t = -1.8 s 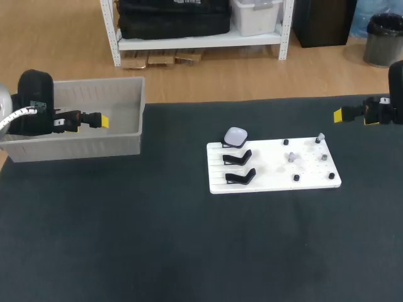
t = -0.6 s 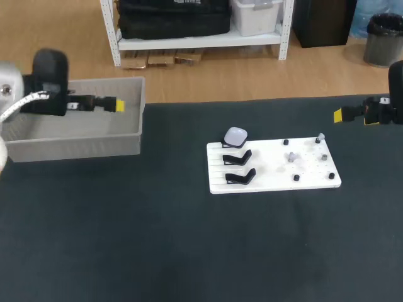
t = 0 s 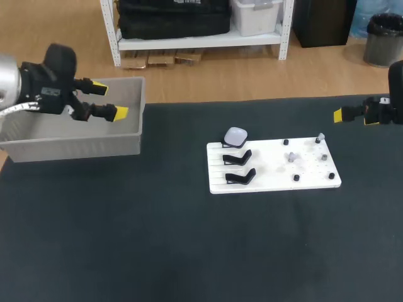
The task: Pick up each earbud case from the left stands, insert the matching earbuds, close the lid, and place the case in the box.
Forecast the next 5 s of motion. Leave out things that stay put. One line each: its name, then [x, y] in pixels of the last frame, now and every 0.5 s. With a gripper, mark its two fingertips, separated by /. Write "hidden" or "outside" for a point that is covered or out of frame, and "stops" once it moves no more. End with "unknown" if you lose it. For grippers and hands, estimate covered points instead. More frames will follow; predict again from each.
lavender earbud case: [236, 137] [236, 137] [236, 137] [236, 137] [236, 137] [236, 137] [236, 137] [235, 133] [234, 127] [233, 121] [246, 115]
robot's left gripper: [107, 91]/[125, 111] [129, 91]/[141, 115] [172, 100]/[181, 125] [208, 112]/[214, 135] [219, 121]/[226, 144] [223, 126]/[230, 146] [230, 131]/[234, 145] [234, 134]/[236, 145] [235, 137]/[236, 142] [232, 123]/[234, 129] [242, 105]/[243, 111]
robot's right gripper: [337, 119]/[366, 121] [337, 119]/[366, 121] [337, 119]/[366, 121] [337, 119]/[366, 121] [337, 119]/[366, 121] [337, 119]/[366, 121] [337, 119]/[366, 121] [337, 119]/[366, 121] [337, 119]/[366, 121] [337, 119]/[365, 121] [288, 134]/[316, 132]

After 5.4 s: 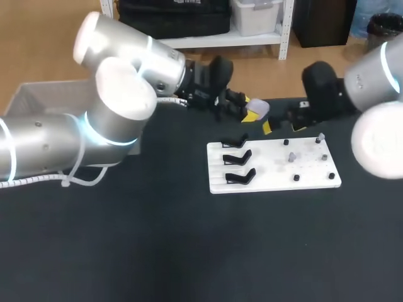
lavender earbud case: [257, 109] [256, 114] [258, 112] [254, 108] [245, 103] [239, 100] stops
robot's left gripper: [255, 109]/[256, 116] [256, 115]/[257, 122] [258, 117]/[259, 124] [253, 110]/[254, 117] [245, 103]/[246, 110] [240, 103]/[241, 109] stops
robot's right gripper: [268, 131]/[295, 128] [264, 124]/[290, 122] [269, 117]/[296, 116] [284, 117]/[311, 106] [302, 123]/[334, 109] [304, 132]/[337, 117] [307, 145]/[340, 130] [311, 144]/[334, 136] [317, 144]/[333, 139] [318, 142]/[332, 137] [318, 142]/[329, 139]

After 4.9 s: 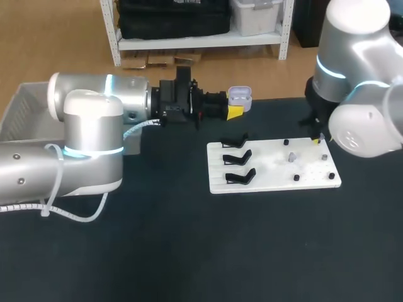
lavender earbud: [321, 137] [321, 137] [323, 135] [322, 125] [315, 120] [308, 114] [290, 106] [274, 98] [269, 95] [254, 92] [249, 93]
robot's right gripper: [318, 142]/[330, 139] [318, 143]/[327, 141] [321, 141]/[327, 139] [322, 127]/[328, 126] [313, 132]/[320, 130] [311, 125]/[318, 124] [282, 106]/[289, 108] [272, 102]/[279, 105] [270, 100]/[277, 103] [252, 95]/[259, 97] [243, 95]/[250, 96]

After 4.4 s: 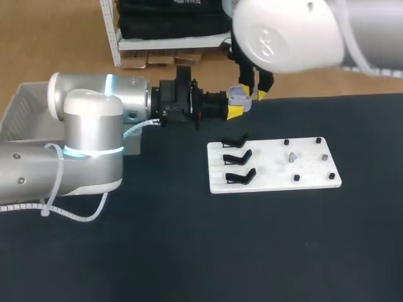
lavender earbud: [255, 92] [250, 93] [244, 94] [242, 94] [242, 94] [243, 96] stops
robot's right gripper: [255, 96]/[262, 98] [244, 94]/[251, 95] [241, 96]/[248, 98] [243, 97]/[249, 99] [244, 97]/[250, 99] [244, 100]/[250, 102] [241, 99]/[253, 102] [229, 90]/[251, 96] [238, 105]/[282, 111] [252, 108]/[295, 118] [276, 135]/[317, 147]

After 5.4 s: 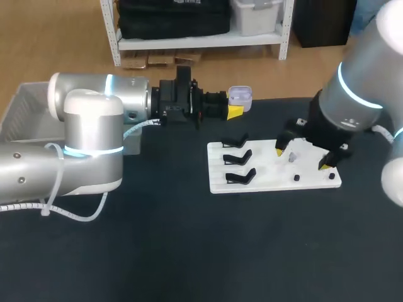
lavender earbud: [292, 156] [292, 156] [292, 156] [292, 156] [292, 156] [292, 156] [292, 154] [286, 138] [272, 111] [247, 92] [239, 91]
robot's right gripper: [283, 155]/[320, 168] [280, 159]/[311, 169] [283, 158]/[299, 163] [285, 159]/[300, 164] [288, 159]/[300, 163] [290, 160]/[297, 163] [291, 160]/[297, 161] [287, 147]/[294, 148] [269, 115]/[276, 116] [243, 95]/[249, 93] [235, 93]/[241, 91]

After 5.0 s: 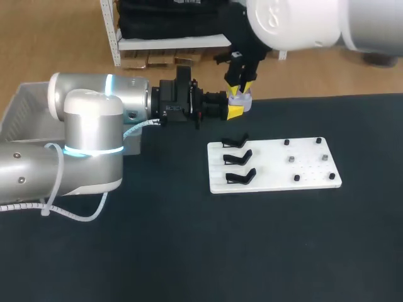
robot's right gripper: [235, 93]/[241, 91] [235, 97]/[241, 95] [234, 99]/[240, 97] [234, 99]/[240, 97] [235, 100]/[241, 98] [233, 99]/[241, 96] [232, 97]/[243, 93] [233, 89]/[245, 85] [241, 101]/[253, 98] [241, 103]/[253, 99] [241, 98]/[253, 95]

